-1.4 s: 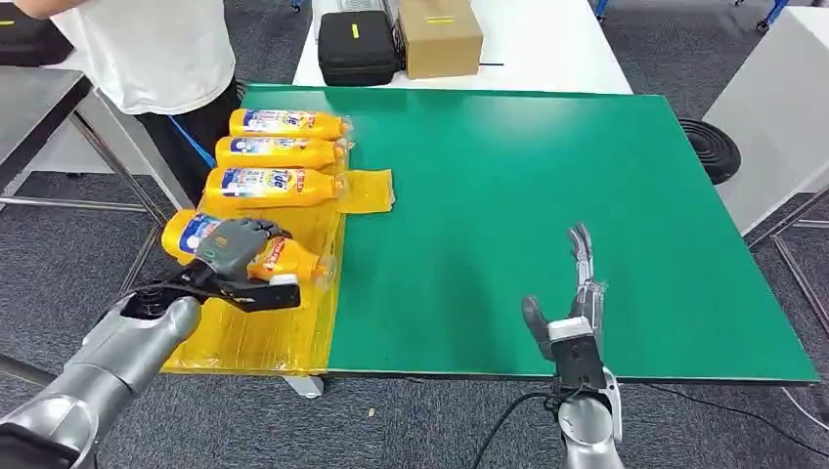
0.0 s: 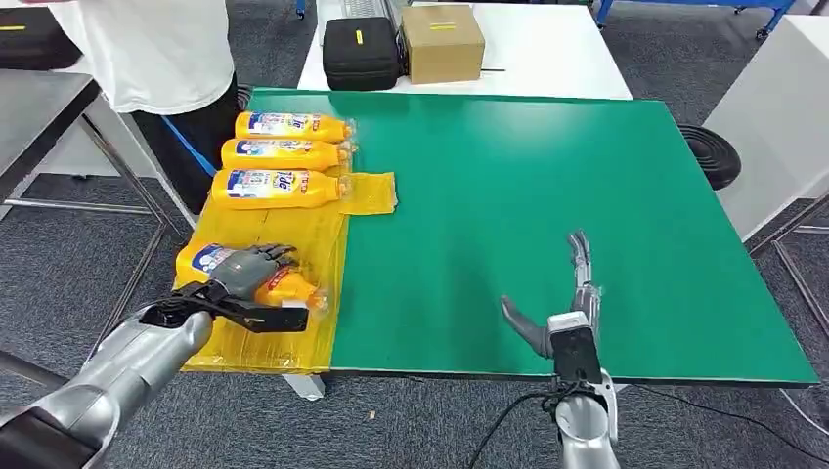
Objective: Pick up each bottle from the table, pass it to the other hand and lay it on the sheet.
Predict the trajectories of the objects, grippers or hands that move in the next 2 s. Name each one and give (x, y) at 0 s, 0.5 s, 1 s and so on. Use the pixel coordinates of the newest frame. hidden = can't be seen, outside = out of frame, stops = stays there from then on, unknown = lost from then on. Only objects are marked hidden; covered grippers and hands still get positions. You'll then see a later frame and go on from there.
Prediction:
robot's left hand: (289, 279) (287, 280) (282, 288) (279, 290) (274, 290)

